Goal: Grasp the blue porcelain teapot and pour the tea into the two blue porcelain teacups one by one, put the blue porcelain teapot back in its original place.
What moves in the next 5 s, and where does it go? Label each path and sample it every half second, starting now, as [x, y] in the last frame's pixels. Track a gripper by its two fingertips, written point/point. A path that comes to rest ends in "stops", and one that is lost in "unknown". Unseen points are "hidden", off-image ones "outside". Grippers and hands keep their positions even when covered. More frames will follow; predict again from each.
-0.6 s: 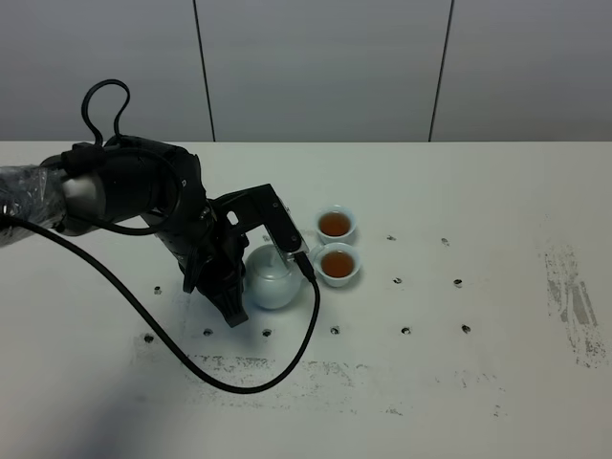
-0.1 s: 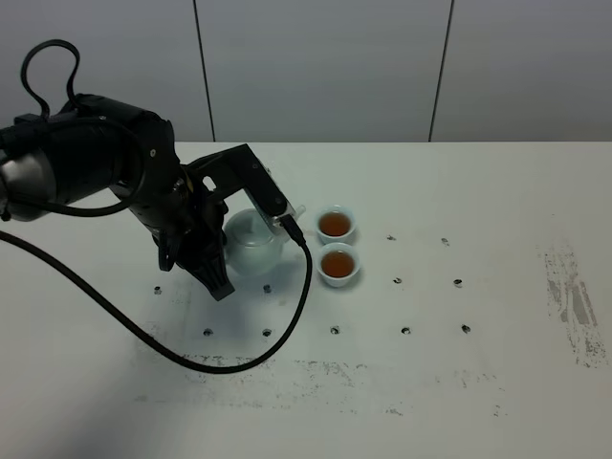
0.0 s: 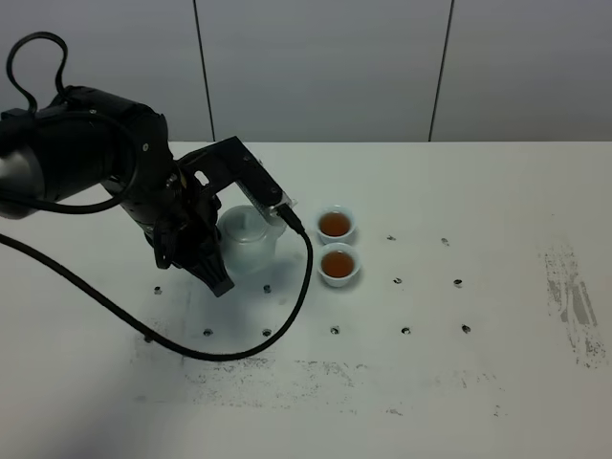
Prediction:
pale blue porcelain teapot: [247, 238] [228, 244] [209, 249] [209, 259] stops
black robot gripper: [212, 250]/[218, 258] [196, 260]/[202, 268] [179, 271]/[186, 277] [179, 282]/[187, 288] [180, 284]/[191, 291] [164, 276]/[190, 292] [105, 259]/[136, 279] [31, 250]/[63, 269] outside outside outside

